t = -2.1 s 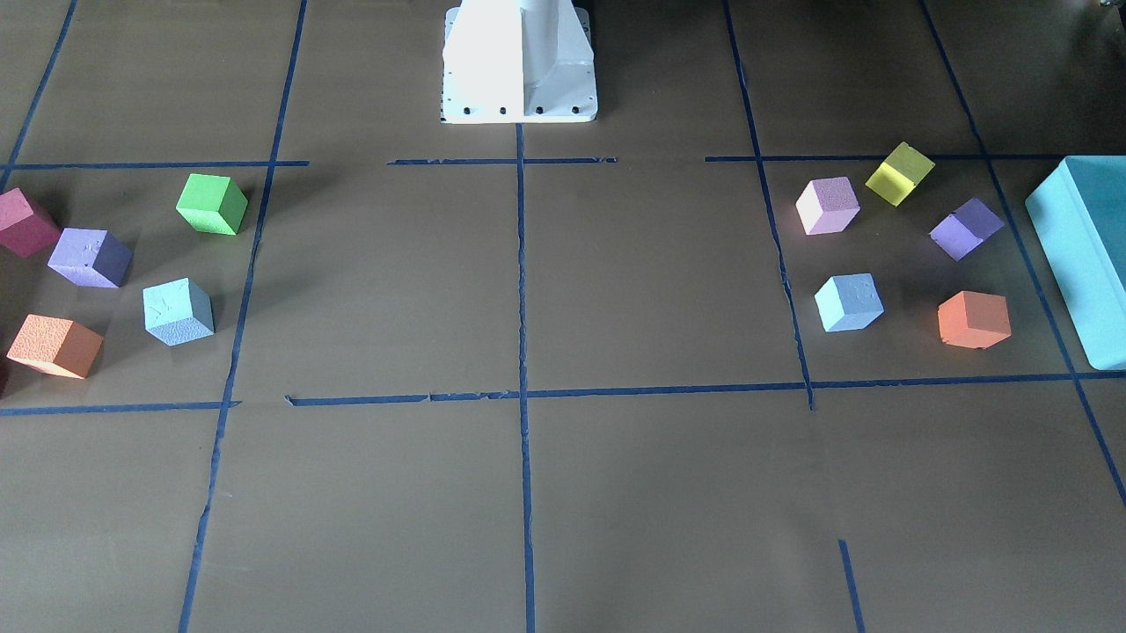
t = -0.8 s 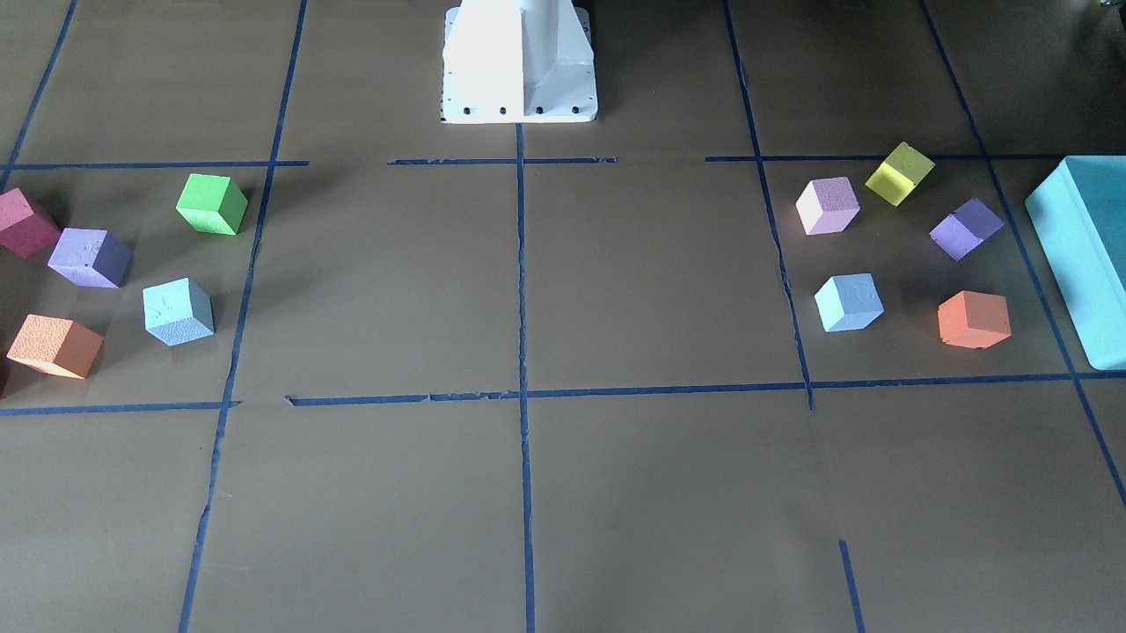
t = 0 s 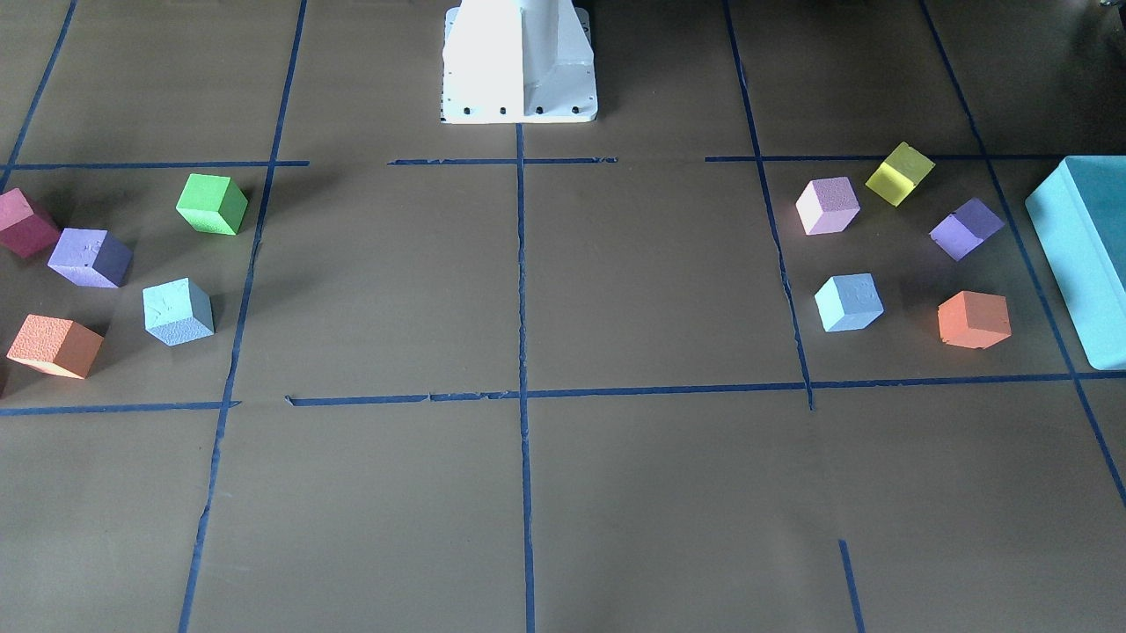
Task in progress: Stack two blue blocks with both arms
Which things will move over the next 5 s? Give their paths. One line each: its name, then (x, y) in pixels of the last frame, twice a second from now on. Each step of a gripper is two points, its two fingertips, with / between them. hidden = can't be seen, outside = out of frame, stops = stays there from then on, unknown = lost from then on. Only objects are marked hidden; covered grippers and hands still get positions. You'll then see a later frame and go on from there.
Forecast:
light blue block: (178, 311) (178, 311) (178, 311) (178, 311) (178, 311) (178, 310) (178, 310) (235, 312) (339, 317) (443, 323) (508, 319)
robot's right gripper: outside (77, 281)/(3, 287) (164, 288)/(93, 297) (184, 295)/(115, 309) (201, 310)/(133, 324) (208, 309)/(142, 322) (209, 310)/(155, 321) (210, 301)/(170, 310) (297, 307)/(252, 313) (470, 327)/(428, 327) (537, 321)/(498, 321)

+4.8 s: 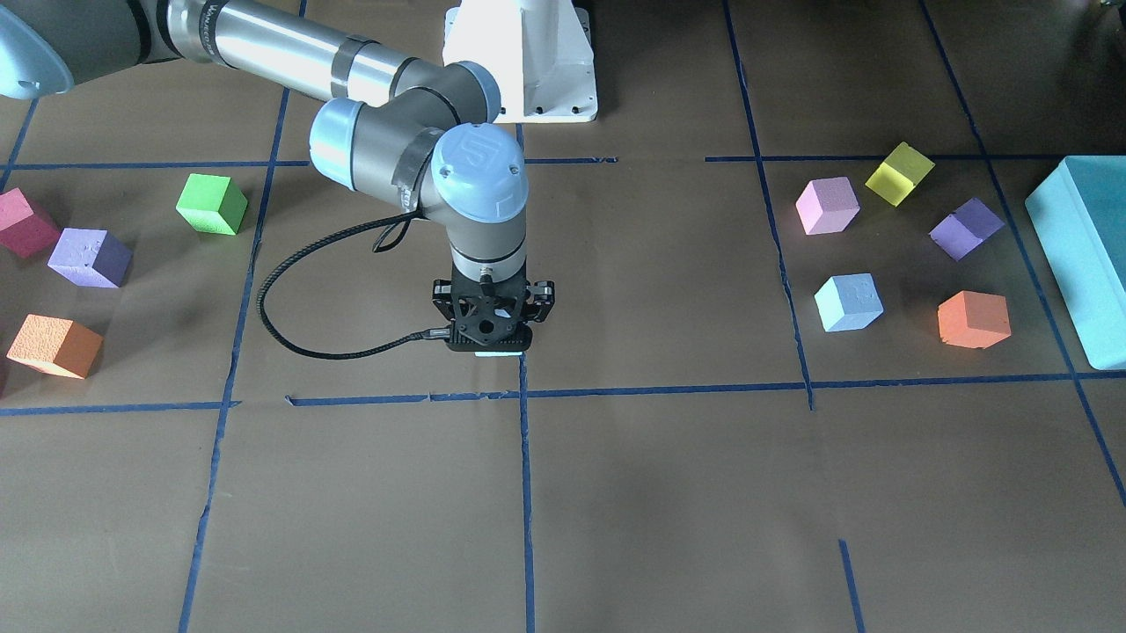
light blue block: (498, 325) (519, 313) stops
robot's left gripper: outside outside outside outside outside outside outside (1084, 170)/(1011, 166) (965, 222)/(899, 220) (902, 274)/(842, 276) (890, 289)/(831, 292)
robot's right gripper: (519, 329)/(478, 329) (547, 314)/(509, 313) (546, 313)/(509, 311) (554, 312)/(498, 309) (562, 307)/(499, 304) (558, 244)/(485, 240) (434, 203)/(347, 204) (215, 229)/(119, 245) (64, 234)/outside outside outside

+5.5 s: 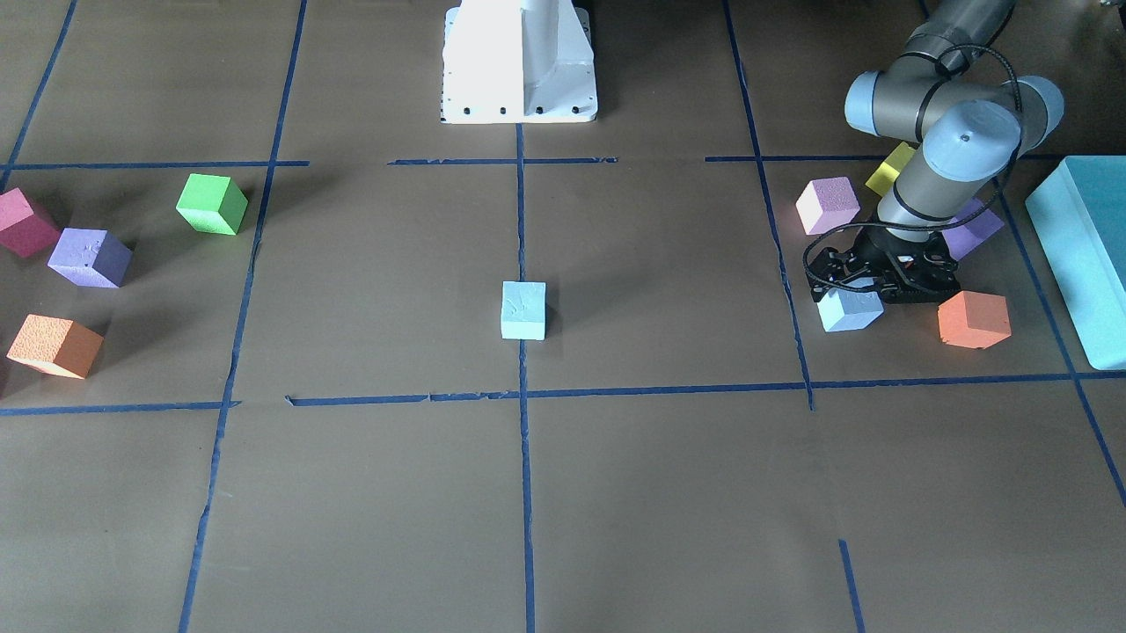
light blue block: (848, 302) (845, 301) (791, 290) (731, 277) (647, 268) (550, 269) (539, 278) (529, 287) stops
robot's left gripper: (881, 291)/(824, 294) (872, 292)/(830, 294) (853, 267)/(820, 269) (780, 244)/(743, 246) (665, 263)/(626, 262) (560, 258)/(522, 256) (534, 281)/(498, 279) (538, 284)/(503, 284) (543, 286)/(507, 286) (564, 290)/(505, 290) (562, 282)/(496, 282)

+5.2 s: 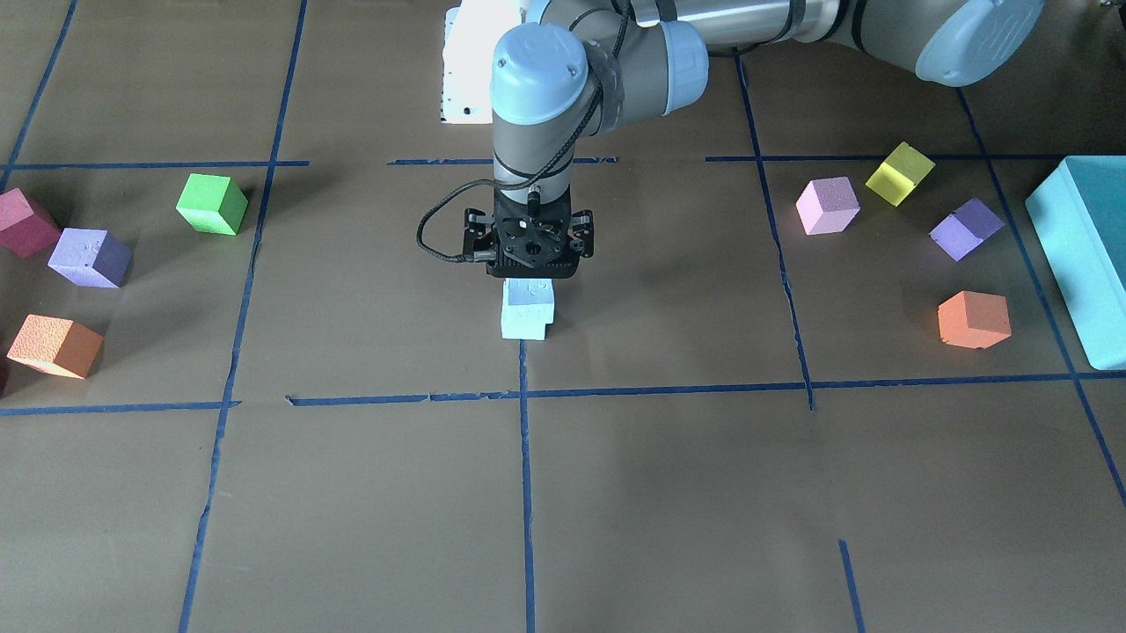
robot's left gripper: (562, 268)/(494, 268) (617, 223)/(542, 225) (809, 232)/(731, 228) (1088, 233)/(1000, 224) outside outside outside stops

